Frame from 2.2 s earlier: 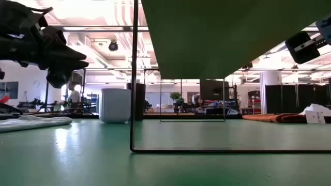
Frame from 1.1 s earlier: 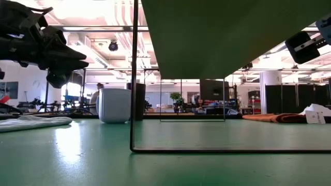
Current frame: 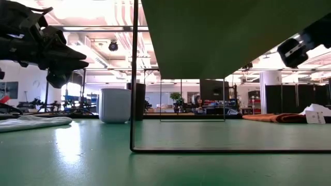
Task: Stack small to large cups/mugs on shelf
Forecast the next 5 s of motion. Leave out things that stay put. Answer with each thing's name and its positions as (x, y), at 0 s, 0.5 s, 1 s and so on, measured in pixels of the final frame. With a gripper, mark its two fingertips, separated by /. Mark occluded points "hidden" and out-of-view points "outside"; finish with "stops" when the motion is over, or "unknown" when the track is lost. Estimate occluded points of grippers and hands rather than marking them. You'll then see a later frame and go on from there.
robot's left gripper: (85, 68)/(84, 63) (85, 68)/(84, 63) (86, 68)/(84, 63) (85, 68)/(84, 63) (86, 68)/(84, 63) (85, 68)/(84, 63) (90, 60)/(89, 54) (88, 33)/(88, 28) (107, 43)/(110, 41) (126, 63)/(129, 60) (122, 78)/(126, 75)
robot's right gripper: (284, 33)/(283, 33) (261, 25)/(261, 25) outside outside/(253, 4) (306, 13)/(304, 23) (262, 7)/(263, 17) (252, 11)/(253, 18) (233, 20)/(239, 25) (232, 27)/(238, 32) (239, 21)/(244, 26) (241, 20)/(246, 25)

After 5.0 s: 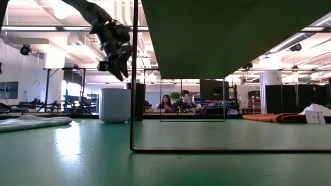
dark tall cup: (136, 102) (136, 102) (136, 102) (138, 65) hidden hidden hidden hidden hidden hidden hidden
robot's left gripper: (122, 78)/(126, 75) (126, 83)/(131, 80) (129, 91)/(132, 89) (131, 54)/(131, 54) (162, 13)/(162, 13) (174, 22)/(174, 22) (178, 31)/(178, 31) (182, 30)/(182, 30) (184, 30)/(186, 26) (182, 34)/(184, 30) (175, 35)/(177, 31)
robot's right gripper: (241, 20)/(246, 25) (241, 20)/(246, 25) (241, 20)/(247, 25) (244, 23)/(249, 28) (235, 25)/(238, 28) (220, 40)/(220, 40) (208, 52)/(208, 52) (203, 58)/(203, 58) (205, 61)/(205, 61) (206, 60)/(206, 60) (206, 58)/(206, 58)

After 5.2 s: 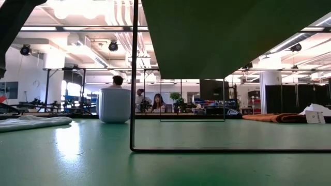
robot's left gripper: (175, 34)/(178, 31) (178, 31)/(180, 27) (183, 27)/(184, 26) (167, 31)/(167, 31) (168, 43)/(168, 42) (172, 42)/(172, 41) (153, 29)/(153, 29) (148, 23)/(148, 23) (132, 37)/(132, 37) (118, 49)/(118, 49) (120, 49)/(120, 49)
robot's right gripper: (206, 58)/(206, 58) (207, 58)/(207, 58) (207, 59)/(207, 59) (212, 56)/(212, 56) (213, 56)/(213, 56) (216, 58)/(217, 58) (226, 39)/(226, 39) (284, 34)/(284, 34) outside outside outside

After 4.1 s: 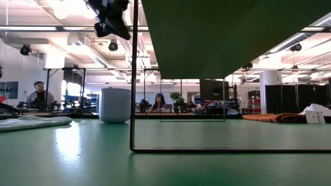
robot's left gripper: (129, 38)/(129, 38) (117, 51)/(117, 50) (120, 49)/(120, 49) (119, 50)/(119, 50) (122, 49)/(122, 49) (124, 47)/(124, 46) (133, 35)/(133, 35) (137, 30)/(137, 30) stops

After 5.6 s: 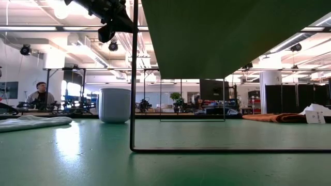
robot's left gripper: (137, 31)/(137, 30) (137, 31)/(137, 30) (137, 31)/(137, 30) (136, 36)/(136, 35) (136, 35)/(137, 35) (135, 22)/(135, 21) (130, 13)/(130, 13) (130, 12)/(130, 11) (134, 7)/(134, 6) outside outside
robot's right gripper: outside outside outside outside outside outside/(190, 2) (185, 11)/(186, 13) outside/(184, 4) outside (228, 28)/(228, 28) (216, 48)/(216, 48)

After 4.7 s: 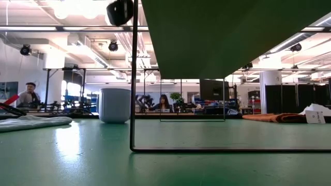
robot's left gripper: outside outside (170, 6)/(170, 5) (170, 11)/(171, 10) (169, 17)/(169, 16) (168, 19)/(168, 18) (169, 15)/(170, 14) (171, 13)/(171, 13) outside outside outside
robot's right gripper: (223, 39)/(223, 39) (212, 49)/(212, 49) (216, 46)/(216, 46) (223, 46)/(223, 46) (224, 43)/(224, 43) (228, 35)/(228, 35) (231, 31)/(231, 31) (230, 32)/(230, 32) (230, 31)/(230, 31) (219, 15)/(221, 19) outside/(217, 4)

